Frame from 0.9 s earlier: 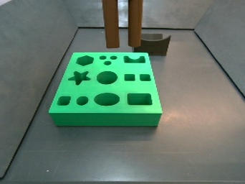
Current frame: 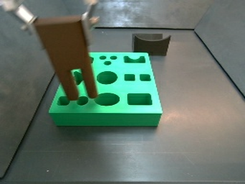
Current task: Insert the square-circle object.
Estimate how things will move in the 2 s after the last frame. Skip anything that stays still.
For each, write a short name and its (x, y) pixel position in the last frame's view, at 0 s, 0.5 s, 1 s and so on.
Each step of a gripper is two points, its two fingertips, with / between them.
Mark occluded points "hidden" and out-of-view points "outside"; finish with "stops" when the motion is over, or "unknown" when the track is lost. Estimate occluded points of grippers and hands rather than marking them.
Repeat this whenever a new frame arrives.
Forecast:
brown square-circle peg: (67, 53) (65, 59) (62, 65) (63, 72) (67, 80)
robot gripper: (43, 48)/(89, 45) (42, 56)/(86, 52) (40, 63)/(83, 60) (42, 72)/(83, 69) (49, 81)/(88, 80)

